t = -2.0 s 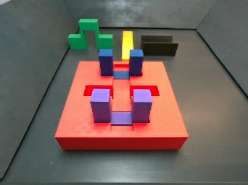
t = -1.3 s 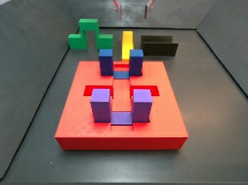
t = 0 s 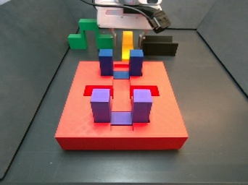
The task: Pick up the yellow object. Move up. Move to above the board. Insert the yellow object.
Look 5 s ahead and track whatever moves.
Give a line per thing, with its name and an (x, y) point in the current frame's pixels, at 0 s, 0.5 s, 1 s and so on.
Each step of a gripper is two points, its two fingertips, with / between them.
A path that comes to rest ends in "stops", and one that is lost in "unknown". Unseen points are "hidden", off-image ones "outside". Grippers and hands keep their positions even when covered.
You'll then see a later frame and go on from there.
yellow bar: (127, 46) (127, 46) (127, 46) (126, 46) (125, 46) (124, 46) (124, 44) (124, 16) hidden hidden hidden
gripper: (139, 46)/(116, 46) (137, 48)/(115, 47) (137, 50)/(114, 49) (130, 50)/(120, 49) (129, 50)/(119, 49) (129, 49)/(119, 48) (129, 47)/(119, 46) (130, 22)/(119, 22) outside outside outside

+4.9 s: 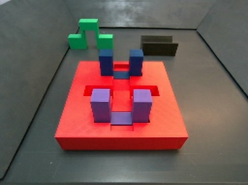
yellow bar: hidden hidden (130, 8) (130, 30) (127, 55) (125, 64) (123, 65) (122, 66) (122, 67) (124, 70) (127, 75)
gripper: outside outside outside (139, 22)/(116, 22) (137, 55)/(117, 54) (136, 61)/(117, 60) (133, 63)/(114, 62) (131, 63)/(112, 62) (130, 63)/(112, 63) (133, 66)/(114, 66) (134, 70)/(116, 70)

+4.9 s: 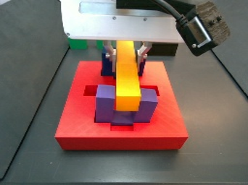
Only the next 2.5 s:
yellow bar: (127, 74) (125, 81) (123, 87) (123, 91) (124, 93) (123, 94)
gripper: (134, 70)/(116, 69) (132, 77)/(115, 77) (130, 84)/(113, 83) (129, 88)/(112, 87) (131, 89)/(115, 88) (131, 91)/(114, 90)

